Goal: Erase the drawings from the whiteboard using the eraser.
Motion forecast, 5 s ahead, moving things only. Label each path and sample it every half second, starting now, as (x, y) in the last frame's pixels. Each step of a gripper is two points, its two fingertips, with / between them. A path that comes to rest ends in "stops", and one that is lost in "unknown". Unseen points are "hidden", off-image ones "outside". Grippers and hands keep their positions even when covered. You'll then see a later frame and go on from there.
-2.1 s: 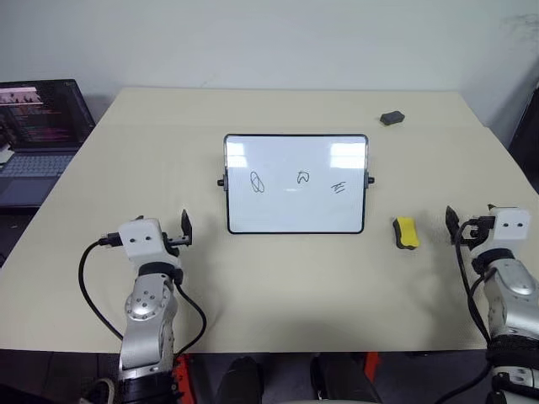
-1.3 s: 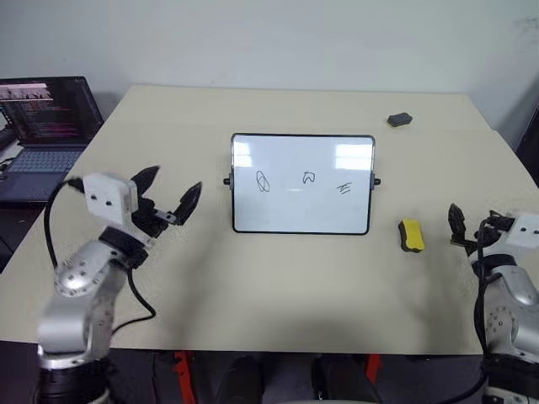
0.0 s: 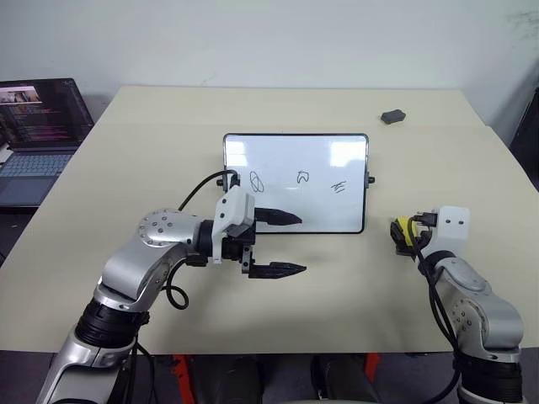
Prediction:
yellow and black eraser: (408, 234) (408, 233) (408, 231) (411, 230) (395, 207) (377, 184) (358, 174) (349, 169) (339, 174) (333, 206) (338, 186)
left gripper: (302, 221)/(307, 268) (321, 225)/(324, 272) (318, 226)/(322, 273) (304, 220)/(315, 261) (289, 208)/(306, 244) (282, 197)/(303, 231) (275, 189)/(300, 221) (269, 193)/(294, 223) (264, 197)/(289, 226) stops
right gripper: (392, 222)/(424, 215) (394, 218)/(426, 211) (392, 220)/(420, 211) (397, 219)/(417, 214) (381, 197)/(401, 193) (363, 175)/(383, 170) (344, 165)/(364, 160) (335, 161)/(354, 155) (326, 167)/(345, 161) (320, 201)/(338, 194) (325, 181)/(343, 175)

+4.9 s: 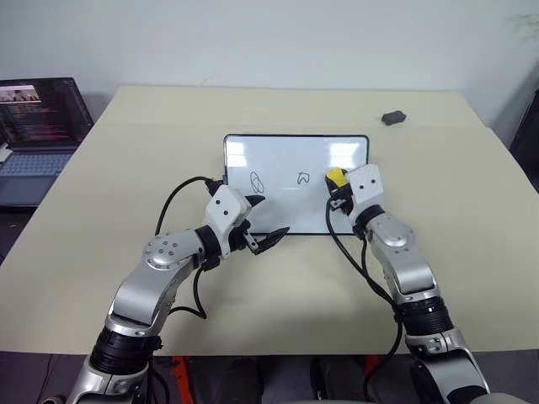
yellow and black eraser: (339, 181) (336, 208) (336, 189) (336, 200) (327, 182) (316, 168) (299, 196) (326, 162) (318, 177) (309, 204) (286, 162)
left gripper: (265, 198)/(290, 227) (266, 198)/(291, 227) (267, 198)/(291, 227) (243, 190)/(272, 213) (235, 180)/(266, 202) (239, 178)/(269, 202) (240, 180)/(270, 204) (243, 185)/(272, 209) (243, 188)/(271, 212) (222, 186)/(254, 205) (204, 184)/(239, 202)
right gripper: (325, 176)/(344, 169) (323, 203)/(342, 196) (323, 183)/(341, 177) (321, 194)/(339, 186) (311, 177)/(328, 167) (303, 165)/(318, 154) (287, 196)/(300, 183) (311, 156)/(328, 147) (302, 172)/(319, 162) (291, 201)/(304, 188) (271, 161)/(284, 148)

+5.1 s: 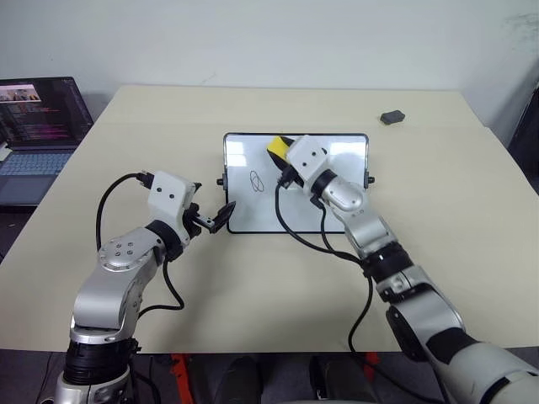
yellow and black eraser: (281, 151) (266, 182) (264, 174) (266, 154) (265, 159) (268, 164) (289, 163) (310, 161) (364, 190) (398, 225) (411, 239)
left gripper: (201, 184)/(236, 201) (202, 185)/(236, 202) (206, 186)/(239, 203) (210, 186)/(243, 204) (214, 187)/(246, 205) (219, 187)/(251, 206) (227, 186)/(258, 206) (236, 185)/(266, 206) (265, 196)/(287, 224) (308, 220)/(317, 258) (325, 233)/(329, 275)
right gripper: (267, 150)/(280, 136) (253, 183)/(264, 169) (252, 175)/(262, 160) (254, 155)/(265, 140) (253, 161)/(263, 146) (256, 165)/(265, 150) (276, 162)/(287, 148) (295, 159)/(309, 146) (348, 185)/(367, 175) (385, 219)/(405, 212) (398, 230)/(423, 224)

